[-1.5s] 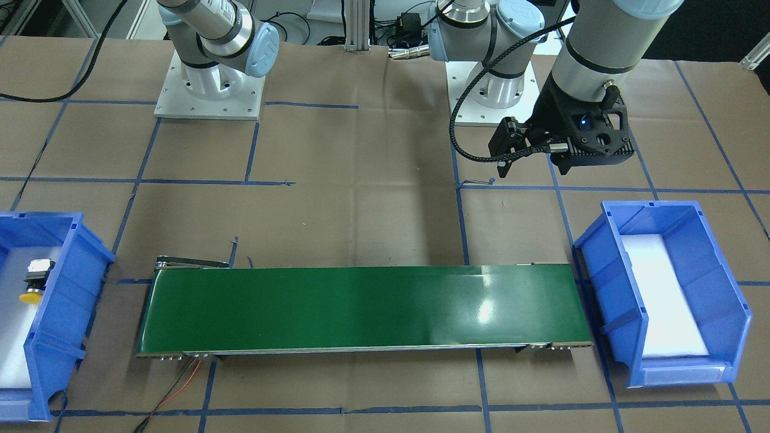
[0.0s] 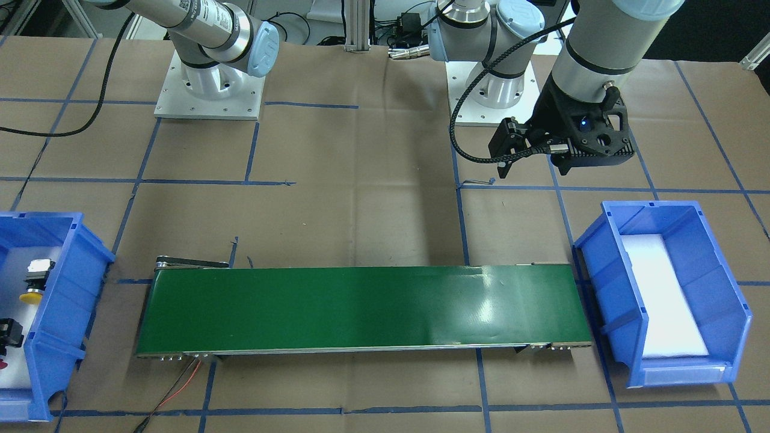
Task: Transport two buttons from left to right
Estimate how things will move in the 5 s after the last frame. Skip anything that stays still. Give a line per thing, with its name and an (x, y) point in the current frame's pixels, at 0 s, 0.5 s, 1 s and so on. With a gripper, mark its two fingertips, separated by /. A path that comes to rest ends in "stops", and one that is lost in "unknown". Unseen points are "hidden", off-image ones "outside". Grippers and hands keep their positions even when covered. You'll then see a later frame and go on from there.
robot's right gripper: (16, 342)/outside (21, 343)/outside (21, 343)/outside (17, 340)/outside (1, 317)/outside (40, 287)/outside (193, 230)/(129, 233) (246, 166)/(186, 166) (243, 152)/(183, 152) (236, 152)/(176, 150) (237, 152)/(177, 150)

